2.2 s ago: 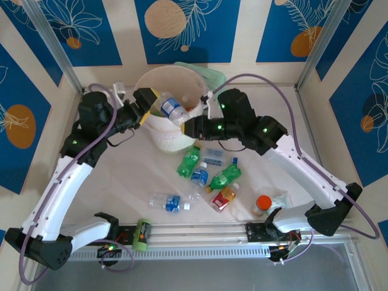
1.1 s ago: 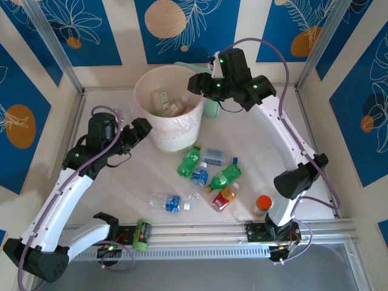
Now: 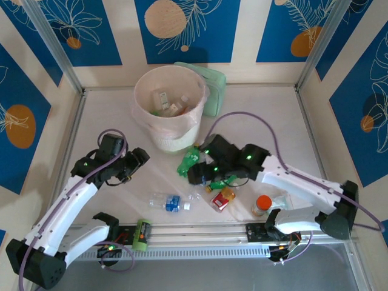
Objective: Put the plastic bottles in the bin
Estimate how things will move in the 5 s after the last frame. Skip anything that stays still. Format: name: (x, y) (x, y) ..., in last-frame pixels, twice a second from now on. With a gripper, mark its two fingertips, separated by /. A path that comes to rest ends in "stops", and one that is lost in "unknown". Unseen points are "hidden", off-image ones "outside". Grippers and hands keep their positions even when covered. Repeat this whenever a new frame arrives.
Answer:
clear bottle with blue label: (168, 202) (168, 202) (167, 204) (168, 195) (169, 185) (176, 166) (184, 146) (182, 147) (181, 145) (177, 132) (161, 98)
robot's left gripper: (134, 171)/(147, 159) (130, 180)/(141, 165) (127, 182)/(138, 167) (127, 184)/(138, 169) (131, 180)/(141, 165) (151, 147)/(156, 132) (177, 128)/(177, 119) (184, 128)/(183, 123) (185, 128)/(184, 124) (184, 117)/(184, 114) (147, 76)/(152, 67)
robot's right gripper: (192, 177)/(209, 173) (165, 204)/(179, 190) (164, 210)/(176, 195) (169, 204)/(179, 193) (171, 197)/(180, 188) (177, 162)/(186, 159) (181, 151)/(189, 149) (178, 151)/(185, 149) (178, 150)/(185, 149) (183, 145)/(195, 143) (212, 131)/(227, 133)

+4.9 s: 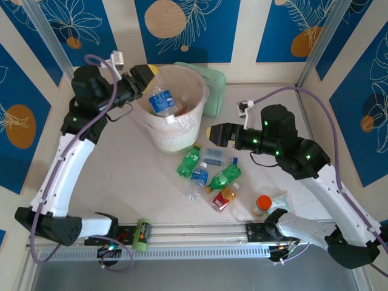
clear bottle with blue label: (161, 97) (164, 101) (168, 105) (178, 107) stops
amber bottle with red label: (224, 198) (224, 198) (224, 198) (224, 198) (224, 198) (224, 198) (224, 197) (224, 196) (224, 195) (223, 178) (218, 150)
robot's left gripper: (153, 78)/(157, 71) (148, 75)/(154, 66) (147, 82)/(157, 69) (152, 74)/(161, 64) (162, 118)/(171, 114) (161, 121)/(170, 117) (161, 123)/(170, 119) (162, 123)/(170, 119) (162, 122)/(170, 118) (162, 122)/(170, 118) (172, 116)/(175, 110)
robot's right gripper: (208, 131)/(223, 132) (217, 136)/(233, 140) (223, 138)/(239, 144) (229, 145)/(246, 154) (225, 176)/(242, 184) (222, 187)/(238, 197) (218, 189)/(233, 198) (220, 191)/(231, 198) (221, 191)/(231, 197) (220, 178)/(229, 183) (225, 131)/(232, 137)

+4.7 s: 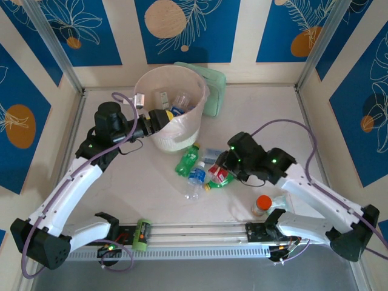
amber bottle with red label: (222, 168) (215, 137) (207, 107) (206, 107) (204, 107) (185, 94) (166, 81) (166, 94) (166, 107) (166, 115) hidden
robot's left gripper: (164, 120)/(172, 115) (181, 116)/(182, 109) (196, 115)/(197, 108) (197, 114)/(198, 109) (194, 111)/(196, 107) (151, 74)/(158, 70) (153, 80)/(162, 74) (149, 76)/(161, 69) (159, 89)/(167, 87) (166, 118)/(174, 116) (166, 117)/(174, 115)
robot's right gripper: (221, 163)/(229, 169) (221, 111)/(227, 117) (209, 104)/(214, 109) (205, 104)/(211, 109) (210, 101)/(221, 111) (238, 118)/(251, 129) (237, 125)/(251, 136) (237, 128)/(251, 139) (233, 142)/(248, 153) (224, 160)/(240, 170) (223, 163)/(238, 173)

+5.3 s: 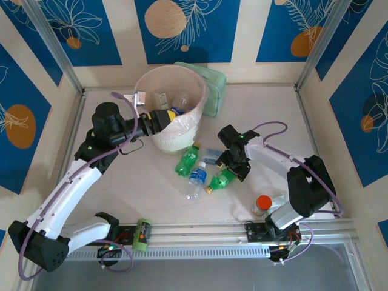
green bottle with yellow cap: (224, 179) (223, 180) (224, 178) (226, 159) (220, 122) (214, 109) (210, 105) (187, 65) (176, 77) (187, 104) (187, 103)
robot's left gripper: (167, 117)/(174, 115) (167, 119)/(175, 117) (168, 119)/(175, 116) (172, 119)/(179, 116) (192, 125)/(197, 123) (199, 125)/(201, 124) (200, 124)/(201, 125) (174, 89)/(178, 89) (163, 91)/(171, 88) (158, 93)/(170, 87) (160, 103)/(170, 98)
robot's right gripper: (223, 168)/(238, 177) (223, 170)/(237, 179) (224, 170)/(235, 177) (228, 150)/(238, 158) (224, 104)/(233, 112) (217, 94)/(224, 101) (215, 91)/(222, 100) (247, 109)/(256, 125) (237, 133)/(250, 145) (226, 133)/(241, 141) (215, 138)/(230, 145)

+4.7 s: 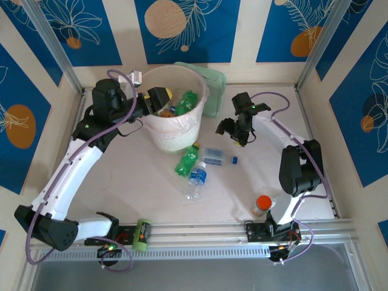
clear bottle with blue cap: (218, 158) (217, 159) (217, 162) (216, 162) (219, 155) (222, 152) (224, 152) (228, 139) (227, 117) (222, 106) (217, 106)
robot's left gripper: (159, 99)/(170, 93) (161, 103)/(171, 98) (162, 105)/(171, 101) (162, 106)/(172, 101) (162, 106)/(172, 101) (163, 107)/(172, 102) (163, 109)/(172, 104) (164, 109)/(173, 103) (196, 122)/(207, 124) (207, 127)/(218, 135) (211, 128)/(215, 131)
robot's right gripper: (221, 135)/(235, 142) (214, 142)/(229, 148) (217, 156)/(232, 163) (211, 158)/(231, 160) (212, 160)/(232, 159) (217, 155)/(236, 157) (218, 147)/(231, 149) (224, 136)/(235, 138) (227, 99)/(237, 105) (220, 95)/(229, 103) (217, 94)/(226, 102)

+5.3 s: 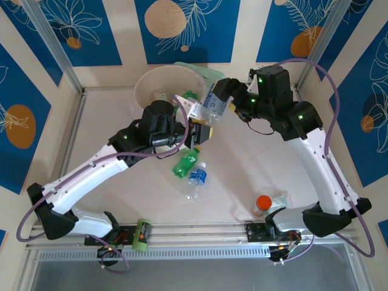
clear bottle with blue cap: (215, 105) (189, 69) (173, 70) (167, 97) stops
clear bottle with blue label: (196, 181) (196, 181) (196, 181) (196, 181) (196, 181) (196, 182) (198, 183) (201, 183) (206, 169) (214, 138) (218, 120)
robot's left gripper: (206, 126)/(212, 129) (180, 83)/(186, 84) (169, 86)/(175, 85) (162, 90)/(176, 88) (144, 108)/(157, 106) (152, 119)/(163, 116) (153, 118)/(164, 115) (154, 119)/(164, 116) (156, 120)/(166, 116) (178, 120)/(187, 119) (195, 122)/(200, 122)
robot's right gripper: (216, 90)/(231, 104) (245, 100)/(261, 116) (231, 139)/(249, 151) (221, 153)/(241, 164) (203, 170)/(222, 179) (195, 172)/(214, 179) (195, 174)/(212, 180) (198, 173)/(212, 178) (204, 166)/(217, 172) (226, 130)/(236, 139) (217, 96)/(224, 105)

